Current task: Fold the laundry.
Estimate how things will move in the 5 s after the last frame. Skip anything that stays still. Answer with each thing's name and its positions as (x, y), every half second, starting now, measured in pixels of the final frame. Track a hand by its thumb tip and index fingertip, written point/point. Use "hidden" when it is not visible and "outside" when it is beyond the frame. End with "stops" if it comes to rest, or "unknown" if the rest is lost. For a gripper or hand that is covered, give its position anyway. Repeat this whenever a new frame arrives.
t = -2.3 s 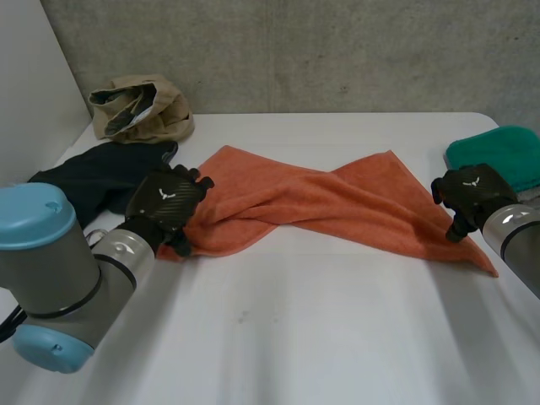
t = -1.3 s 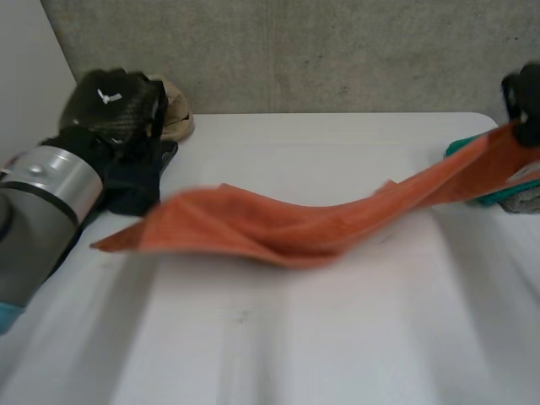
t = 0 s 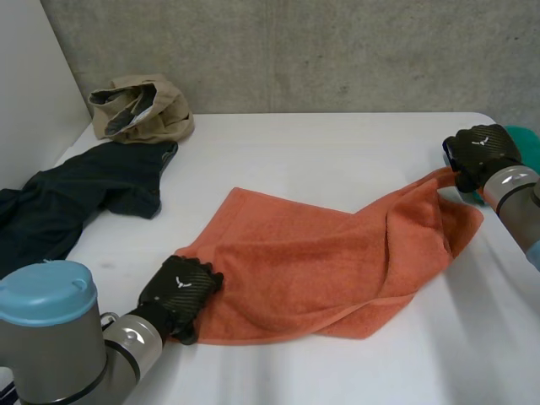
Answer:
orange towel: (322, 266) (322, 265) (322, 264) (322, 264) (323, 264) (342, 248) (347, 227) (318, 223) (302, 216) (313, 159) (324, 102)
left robot hand: (190, 341)/(220, 282) (196, 328)/(225, 272) (203, 325)/(231, 272) (210, 318)/(235, 272) (220, 306)/(243, 263) (221, 280)/(238, 244) (212, 260)/(221, 236) (205, 240)/(207, 221) (225, 195)/(224, 177) (205, 144)/(203, 126) (184, 92)/(183, 75)
right robot hand: (460, 184)/(451, 167) (460, 186)/(452, 169) (460, 189)/(452, 172) (459, 194)/(452, 176) (462, 192)/(455, 174) (492, 174)/(485, 156) (471, 128)/(464, 108) (419, 132)/(418, 61) (371, 274)/(357, 217) (405, 179)/(393, 135) (439, 85)/(430, 54)

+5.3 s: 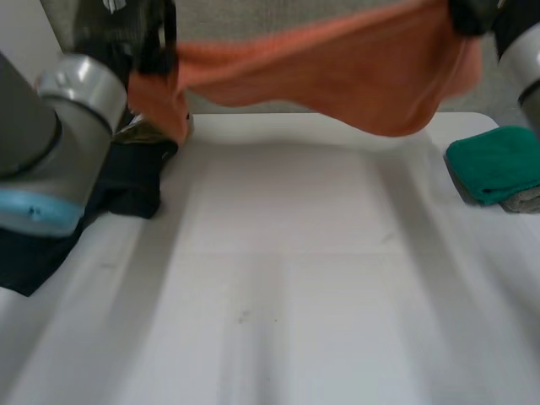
orange towel: (331, 68) (295, 202) (294, 202) (300, 202) (306, 201) (305, 197) (302, 203) (305, 129) (305, 92) (299, 163) (297, 196)
left robot hand: (172, 62)/(171, 44) (174, 251)/(189, 192) (170, 270)/(183, 230) (181, 210)/(184, 191) (173, 195)/(174, 178) (169, 194)/(169, 176) (161, 224)/(163, 205) (140, 115)/(143, 103) (139, 74)/(142, 63) (153, 205)/(161, 176) (142, 246)/(153, 207)
right robot hand: (460, 28)/(451, 5) (381, 259)/(365, 237) (381, 258)/(367, 237) (388, 245)/(381, 220) (430, 265)/(409, 224) (454, 262)/(431, 226) (480, 227)/(468, 206) outside outside (467, 184)/(457, 168) (465, 226)/(456, 211)

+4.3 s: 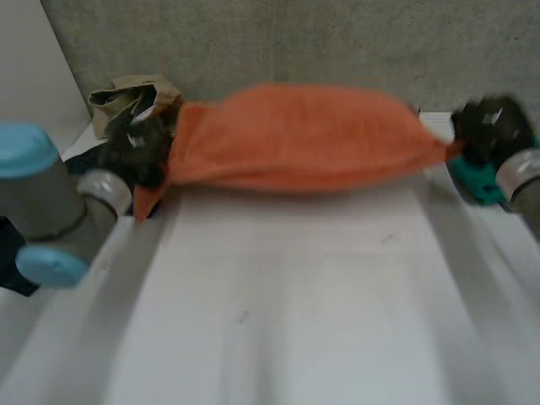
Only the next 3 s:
orange towel: (300, 142) (297, 195) (296, 196) (295, 198) (299, 208) (305, 219) (309, 229)
left robot hand: (160, 178)/(165, 159) (142, 246)/(154, 202) (141, 246)/(151, 214) (141, 245)/(149, 225) (144, 238)/(160, 210) (148, 230)/(174, 188) (151, 223)/(186, 171)
right robot hand: (468, 156)/(458, 140) (464, 225)/(456, 210) (466, 228)/(457, 213) (467, 231)/(458, 215) (465, 227)/(451, 198) (461, 222)/(442, 175) (458, 218)/(435, 157)

